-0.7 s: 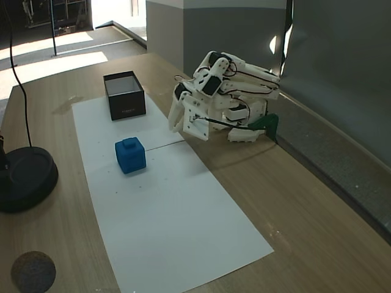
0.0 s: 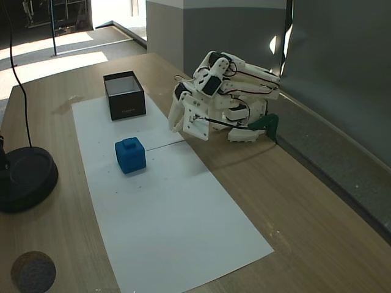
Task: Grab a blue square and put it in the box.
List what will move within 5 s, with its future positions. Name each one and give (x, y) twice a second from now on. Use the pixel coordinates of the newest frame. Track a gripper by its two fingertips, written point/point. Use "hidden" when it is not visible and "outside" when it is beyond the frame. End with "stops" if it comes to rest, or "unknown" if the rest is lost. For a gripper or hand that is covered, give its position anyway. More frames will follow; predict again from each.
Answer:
blue cube: (131, 155) (131, 155) (131, 155) (131, 155) (131, 155) (131, 155) (122, 103) (113, 51) (121, 70) (126, 89) (126, 94)
gripper: (173, 131)/(173, 131) (163, 127)/(161, 126) (147, 88)/(135, 72) (154, 109)/(125, 106) (150, 129)/(115, 134) (147, 147)/(114, 155) (137, 146)/(122, 148) (119, 51)/(109, 44) (127, 73)/(118, 68) (129, 80)/(111, 72) (116, 69)/(115, 68)

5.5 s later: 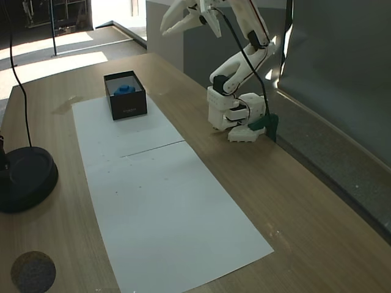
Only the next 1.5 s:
gripper: (160, 34)/(160, 34) (172, 54)/(172, 54) (151, 97)/(151, 97) (165, 133)/(165, 133)

